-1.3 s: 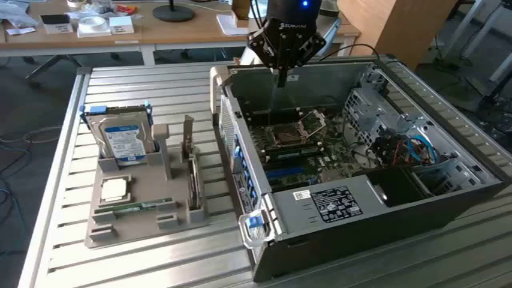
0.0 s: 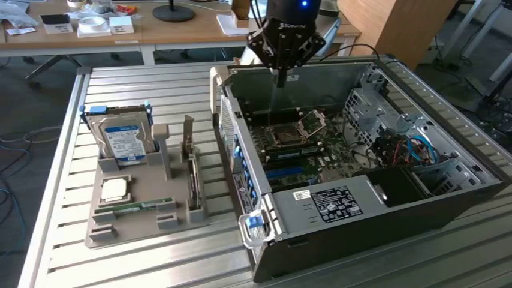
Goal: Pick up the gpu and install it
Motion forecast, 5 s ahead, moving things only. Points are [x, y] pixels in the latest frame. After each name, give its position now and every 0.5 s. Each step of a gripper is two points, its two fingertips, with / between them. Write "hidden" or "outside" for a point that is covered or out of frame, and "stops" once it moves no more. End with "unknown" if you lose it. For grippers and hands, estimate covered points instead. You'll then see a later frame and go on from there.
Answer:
gripper: [278, 84]/[278, 84] [275, 85]/[275, 85] [272, 85]/[272, 85] [270, 85]/[269, 85] [268, 85]/[268, 85] [266, 85]/[266, 85] [264, 86]/[264, 86] [263, 86]/[262, 86] [261, 86]/[261, 86] [259, 86]/[259, 86] [256, 86]/[256, 86]

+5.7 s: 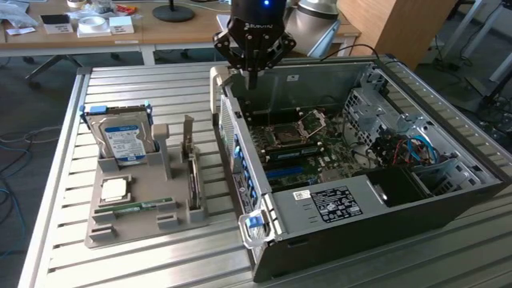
gripper: [250, 87]/[250, 87] [247, 87]/[246, 87] [243, 88]/[243, 88] [239, 88]/[239, 88] [235, 88]/[235, 88] [232, 89]/[231, 89] [229, 89]/[229, 89] stops

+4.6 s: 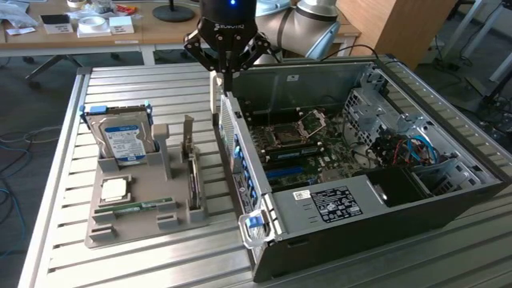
gripper: [227, 89]/[227, 89] [225, 89]/[224, 90] [221, 90]/[221, 90] [216, 91]/[216, 91] [210, 91]/[210, 91] [204, 92]/[204, 92] [199, 93]/[199, 93] [194, 94]/[194, 94] [191, 94]/[190, 94] [190, 96]/[190, 96] [188, 100]/[188, 100]

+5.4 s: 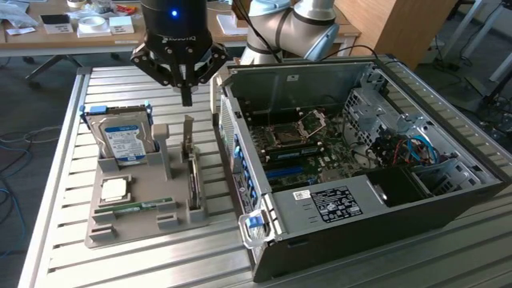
gripper: [188, 105]/[188, 105] [187, 110]/[187, 110] [186, 114]/[186, 114] [186, 116]/[186, 116] [184, 116]/[183, 116] [183, 118]/[183, 118] [183, 119]/[183, 119] [183, 119]/[183, 119] [183, 119]/[183, 119] [186, 118]/[180, 119] [193, 117]/[172, 119]

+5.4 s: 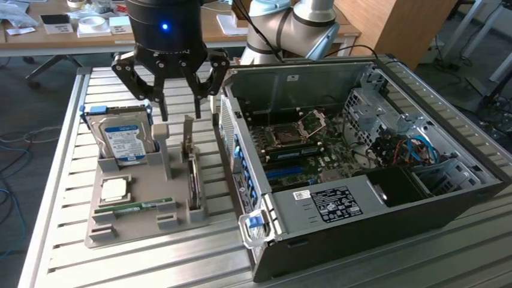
gripper: [197, 116]/[168, 119] [197, 119]/[168, 121] [198, 123]/[169, 125] [198, 127]/[170, 129] [198, 130]/[170, 133] [198, 131]/[170, 134] [198, 131]/[170, 134] [198, 132]/[171, 135] [199, 135]/[171, 138] [199, 138]/[172, 140] [199, 140]/[172, 142]

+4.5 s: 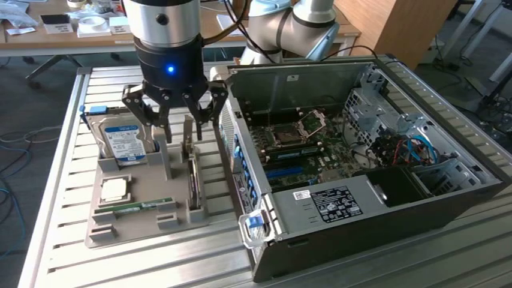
gripper: [199, 138]/[172, 140] [199, 140]/[172, 142] [199, 140]/[172, 143] [199, 141]/[172, 144] [199, 143]/[173, 145] [199, 143]/[173, 146] [200, 145]/[173, 148] [200, 147]/[174, 150] [200, 149]/[174, 152] stops

